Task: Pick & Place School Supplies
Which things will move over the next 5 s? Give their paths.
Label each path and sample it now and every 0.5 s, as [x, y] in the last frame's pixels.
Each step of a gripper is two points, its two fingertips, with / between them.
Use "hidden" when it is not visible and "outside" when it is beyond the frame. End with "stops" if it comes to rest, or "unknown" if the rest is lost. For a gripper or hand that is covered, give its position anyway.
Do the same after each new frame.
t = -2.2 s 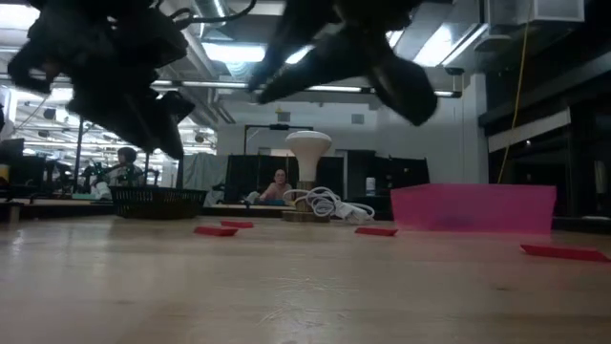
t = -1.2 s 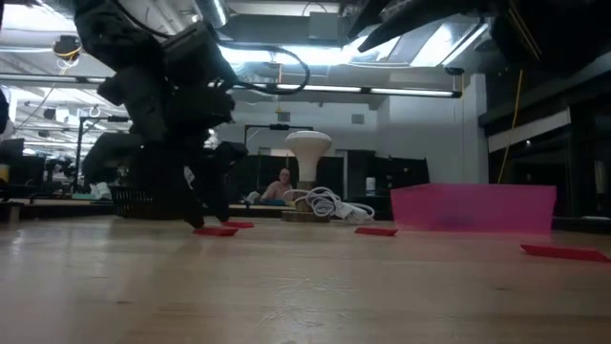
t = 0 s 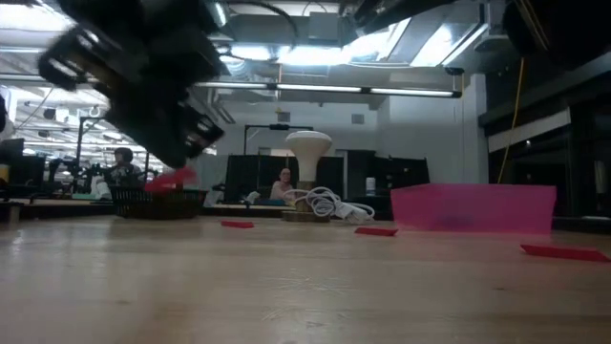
red eraser: [170, 180] [164, 198] [158, 217] [154, 231] [150, 227] [143, 225] hidden hidden hidden hidden hidden
robot's left gripper: [177, 166]/[173, 164] [133, 128]/[130, 127] [159, 219]/[149, 219] [158, 236]/[149, 237] [147, 238]/[139, 243] [149, 240]/[148, 241] outside outside outside outside outside
robot's right gripper: [355, 4]/[363, 16] outside/[362, 7] outside/[359, 3] outside outside outside stops

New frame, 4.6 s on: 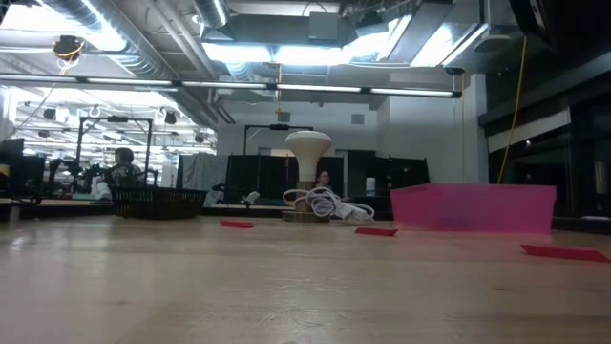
robot's left gripper: outside outside outside outside outside outside outside outside [132, 202]/[113, 200] [217, 197]/[198, 198] [228, 216]/[212, 218]

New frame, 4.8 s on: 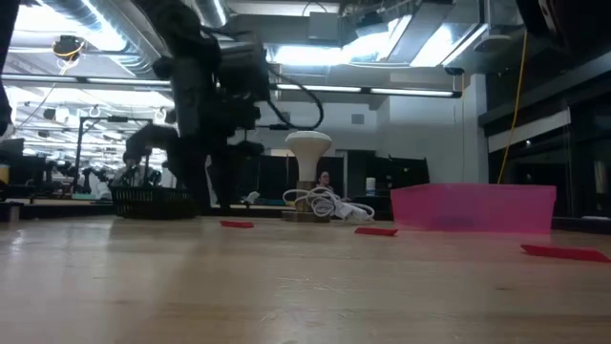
robot's left gripper: [224, 208]/[207, 209] [234, 215]/[219, 218] [240, 222]/[226, 224] [242, 228]/[231, 230] [236, 227]/[233, 227] [242, 217]/[237, 217] [242, 218]/[231, 217] [239, 224]/[227, 224] [242, 222]/[231, 222] [243, 208]/[232, 208] [242, 208]/[230, 207]
robot's right gripper: outside outside outside/[375, 1] outside/[376, 2] outside/[377, 3] outside stops

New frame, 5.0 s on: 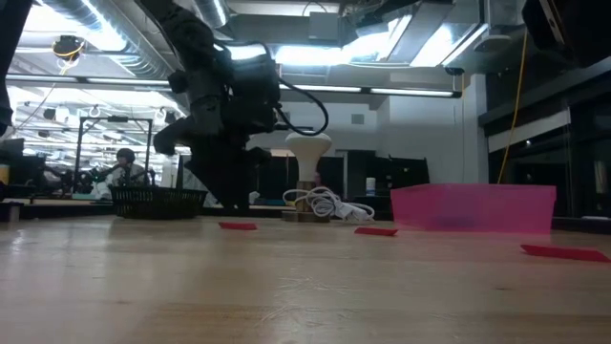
red eraser: [238, 226] [242, 223] [242, 218] [220, 204] [122, 105] hidden hidden hidden hidden hidden hidden
robot's left gripper: [242, 208]/[230, 207] [239, 222]/[227, 221] [246, 224]/[235, 225] [243, 232]/[240, 233] [139, 121]/[137, 119] outside outside outside outside outside outside
robot's right gripper: outside outside outside outside outside outside outside outside [493, 42]/[501, 49] [556, 153]/[573, 164] [563, 212]/[579, 215]

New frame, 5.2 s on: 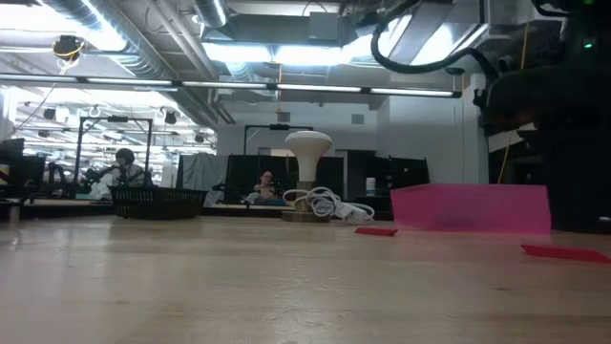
red eraser: [566, 253] [566, 253] [564, 249] [561, 242] [562, 242] hidden hidden hidden hidden hidden hidden
robot's right gripper: [564, 218]/[580, 221] [531, 211]/[547, 218] [535, 235]/[553, 239] [552, 245]/[567, 246] [481, 183]/[483, 184] outside outside outside outside outside outside

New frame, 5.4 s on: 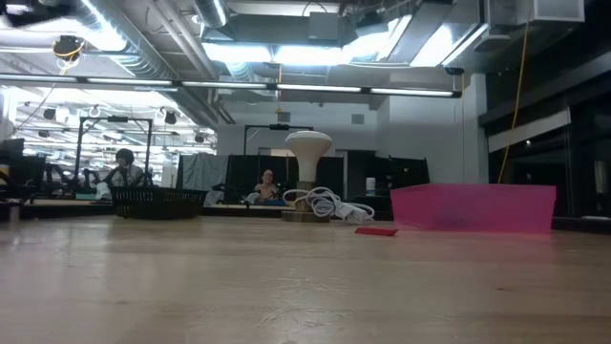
robot's right gripper: outside outside outside [358, 95]/[391, 106] [357, 149]/[376, 150] [397, 201]/[422, 200] [376, 204]/[397, 209] [360, 203]/[383, 205] [356, 223]/[379, 224] [355, 220]/[378, 221] [343, 204]/[365, 206]

